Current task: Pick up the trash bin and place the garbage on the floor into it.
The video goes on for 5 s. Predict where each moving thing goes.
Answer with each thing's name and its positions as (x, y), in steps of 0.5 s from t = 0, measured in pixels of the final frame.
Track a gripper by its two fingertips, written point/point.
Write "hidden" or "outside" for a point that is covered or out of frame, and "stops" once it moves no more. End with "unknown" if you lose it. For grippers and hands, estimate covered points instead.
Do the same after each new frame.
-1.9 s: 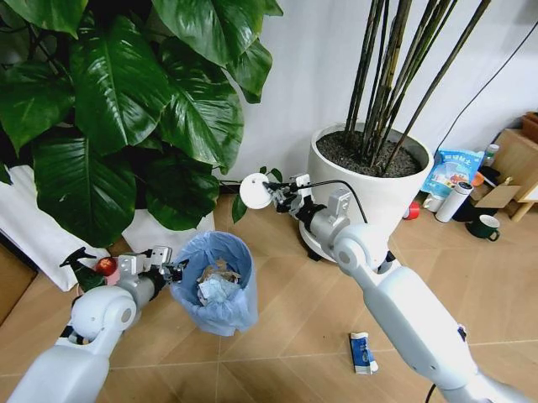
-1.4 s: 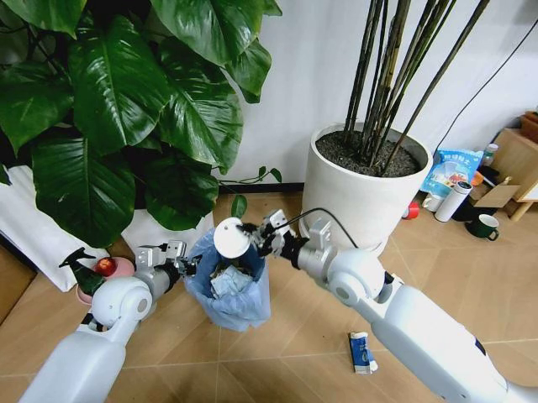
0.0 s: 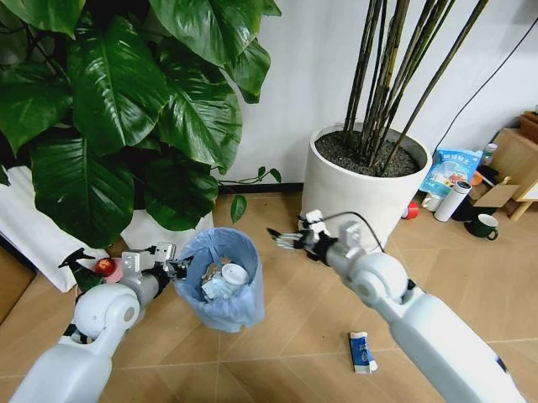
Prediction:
blue and white carton: (362, 353) (362, 353) (362, 353) (361, 347) (358, 331) (355, 316) (334, 246) (255, 223) (227, 238) (221, 264) (217, 275)
robot's right gripper: (292, 216)/(267, 228) (340, 263)/(317, 274) (369, 312)/(344, 319) (369, 336)/(346, 340) (353, 340)/(344, 341) (348, 321)/(346, 321) (328, 228)/(326, 228) (248, 204)/(245, 205) (212, 230)/(207, 234) (217, 226)/(199, 239) (264, 215)/(239, 228)

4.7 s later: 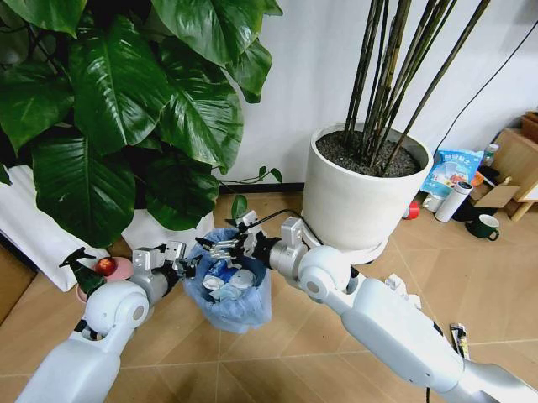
trash bin with blue liner: (228, 280) (225, 282) (222, 284) (223, 286) (224, 289) (225, 289) (225, 290) (227, 290) stops
round white lid: (242, 279) (240, 281) (237, 283) (239, 285) (240, 287) (240, 288) (240, 289) (241, 289) stops
crumpled white tissue: (400, 294) (400, 294) (400, 294) (398, 294) (375, 291) (361, 289) (346, 286) (339, 285) (332, 284) stops
long black snack wrapper: (463, 356) (463, 356) (463, 356) (461, 358) (441, 356) hidden hidden hidden (384, 344) stops
robot's left gripper: (200, 257)/(200, 257) (195, 259)/(195, 259) (194, 262)/(194, 262) (195, 264)/(195, 264) (196, 266)/(196, 266) (196, 267)/(196, 267) (197, 267)/(197, 267) (198, 268)/(198, 268) (198, 268)/(198, 268) (201, 268)/(202, 268) (203, 268)/(203, 268)
robot's right gripper: (223, 222)/(199, 239) (295, 224)/(270, 235) (346, 250)/(318, 257) (359, 257)/(330, 262) (356, 260)/(326, 265) (352, 262)/(324, 267) (351, 264)/(323, 268) (352, 266)/(323, 270) (357, 276)/(332, 278) (352, 281)/(329, 283) (345, 285)/(323, 287)

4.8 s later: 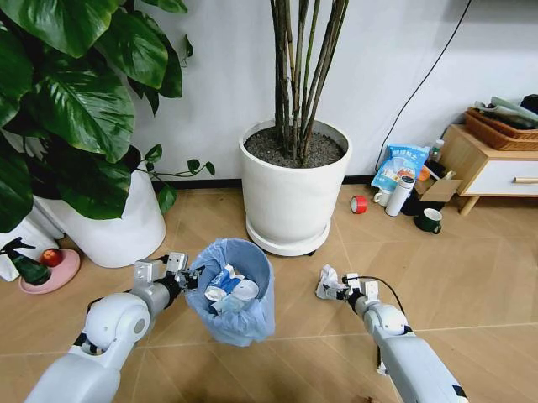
trash bin with blue liner: (230, 291) (231, 292) (232, 291) (231, 292) (230, 293) (237, 289) (242, 285) (243, 281) (240, 281) stops
round white lid: (245, 290) (245, 291) (247, 291) (246, 291) (245, 292) (250, 289) (255, 284) (256, 280) (254, 280) stops
blue and white carton: (222, 284) (223, 285) (224, 284) (223, 284) (222, 285) (228, 282) (233, 276) (234, 273) (230, 273) stops
crumpled white tissue: (328, 283) (330, 282) (339, 281) (345, 268) (356, 241) (311, 215) (258, 217) (237, 250) (233, 278) (229, 283) (231, 284)
robot's left gripper: (203, 268)/(203, 268) (204, 269)/(204, 269) (204, 268)/(204, 268) (204, 268)/(204, 268) (203, 269)/(203, 269) (205, 265)/(205, 265) (216, 259)/(216, 259) (216, 256)/(216, 256) (215, 256)/(215, 256) (206, 259)/(206, 259) (208, 258)/(208, 258)
robot's right gripper: (347, 284)/(324, 285) (338, 284)/(324, 285) (333, 282)/(331, 282) (336, 270)/(336, 270) (348, 242)/(348, 242) (316, 196)/(316, 196) (249, 219)/(249, 219) (236, 251)/(228, 256) (244, 244)/(223, 259) (328, 226)/(302, 233) (394, 289)/(366, 293)

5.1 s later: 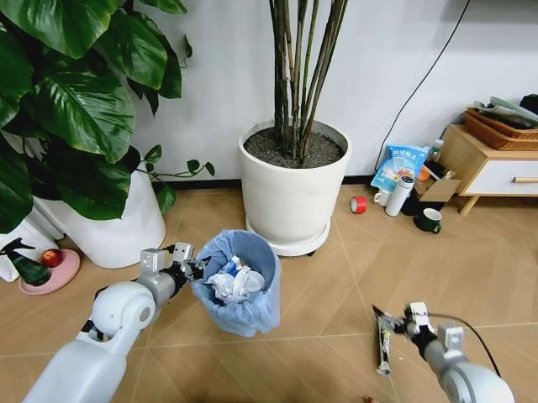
trash bin with blue liner: (236, 282) (240, 285) (239, 285) (239, 285) (239, 285) (239, 286) (239, 286) (242, 288) (247, 287) (248, 284) (247, 282)
round white lid: (251, 281) (254, 283) (254, 284) (254, 284) (255, 284) (255, 284) (255, 285) (257, 286) (262, 286) stops
blue and white carton: (228, 273) (231, 275) stops
crumpled white tissue: (231, 284) (234, 287) (234, 287) (234, 287) (234, 287) (235, 287) (235, 288) (238, 290) (241, 290) (243, 287) (250, 285)
long black snack wrapper: (383, 343) (383, 343) (383, 338) (383, 325) (383, 312) (377, 280) (368, 236) (309, 220) (262, 232) (242, 258) (246, 264)
robot's left gripper: (209, 258)/(209, 258) (213, 260)/(213, 260) (212, 259)/(212, 259) (211, 258)/(211, 258) (212, 258)/(212, 258) (212, 259)/(212, 260) (212, 261)/(212, 261) (215, 263)/(216, 263) (221, 262)/(222, 262) stops
robot's right gripper: (400, 300)/(372, 303) (406, 338)/(378, 334) (391, 339)/(371, 336) (377, 336)/(372, 335) (378, 321)/(378, 321) (385, 272)/(385, 272) (370, 226)/(370, 226) (306, 212)/(306, 213) (253, 230)/(253, 230) (249, 234)/(240, 241) (277, 223)/(255, 236)

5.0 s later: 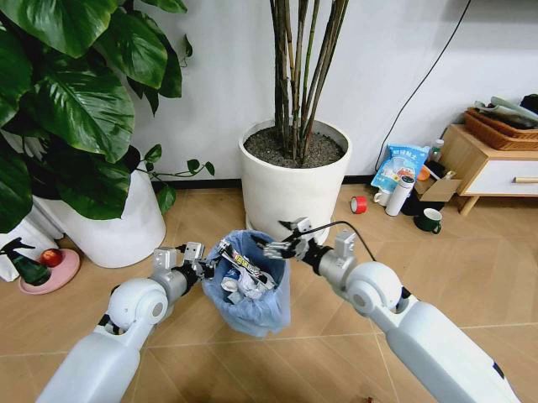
trash bin with blue liner: (247, 282) (242, 283) (243, 285) (242, 287) (243, 289) (244, 290) stops
crumpled white tissue: (250, 285) (246, 285) (247, 287) (247, 290) (248, 291) (248, 292) stops
crushed red can: (372, 401) (372, 401) (377, 401) (375, 389) (372, 375) (369, 368) (369, 368) (369, 366) (371, 361) (373, 355) (366, 288)
robot's right gripper: (277, 223)/(255, 236) (316, 223)/(291, 230) (353, 245)/(326, 248) (362, 257)/(335, 260) (371, 281)/(343, 285) (380, 335)/(355, 347) (375, 353)/(352, 365) (366, 353)/(347, 361) (360, 355)/(354, 358) (362, 349)/(359, 350) (365, 275)/(362, 275)

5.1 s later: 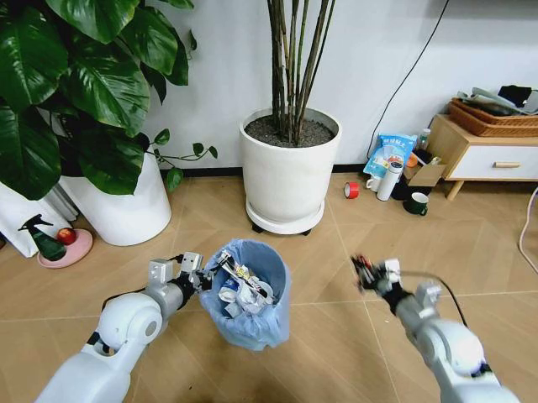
trash bin with blue liner: (246, 294) (245, 293) (247, 286) (248, 282) (244, 280) (244, 284) (246, 286) (246, 288) (246, 289) (246, 291) (245, 294)
round white lid: (261, 291) (260, 291) (262, 285) (261, 281) (258, 279) (258, 283) (261, 286) (261, 287) (261, 288) (260, 290) (260, 293)
blue and white carton: (232, 286) (232, 285) (234, 279) (234, 276) (229, 275) (229, 279) (232, 281) (232, 282) (232, 283) (231, 286) (230, 289)
crumpled white tissue: (250, 296) (250, 296) (251, 288) (250, 285) (245, 283) (245, 288) (248, 290) (248, 291) (248, 293) (248, 295) (247, 298)
crushed red can: (364, 272) (309, 220) (257, 238) (251, 264) (258, 270) (259, 274) (261, 276) (261, 277) (261, 278) (261, 281) (260, 284)
robot's left gripper: (217, 268)/(218, 268) (218, 267)/(218, 267) (220, 260)/(220, 260) (221, 258)/(221, 258) (213, 256)/(213, 256) (214, 261)/(214, 261) (216, 263)/(216, 263) (218, 264)/(218, 264) (216, 265)/(216, 265) (217, 266)/(217, 266) (216, 270)/(216, 270)
robot's right gripper: (356, 259)/(354, 259) (299, 207)/(297, 208) (243, 226)/(241, 228) (244, 226)/(229, 237) (312, 208)/(287, 215) (374, 234)/(344, 240) (378, 245)/(345, 249) (376, 250)/(343, 254) (371, 253)/(339, 258) (370, 260)/(338, 264) (369, 264)/(336, 269)

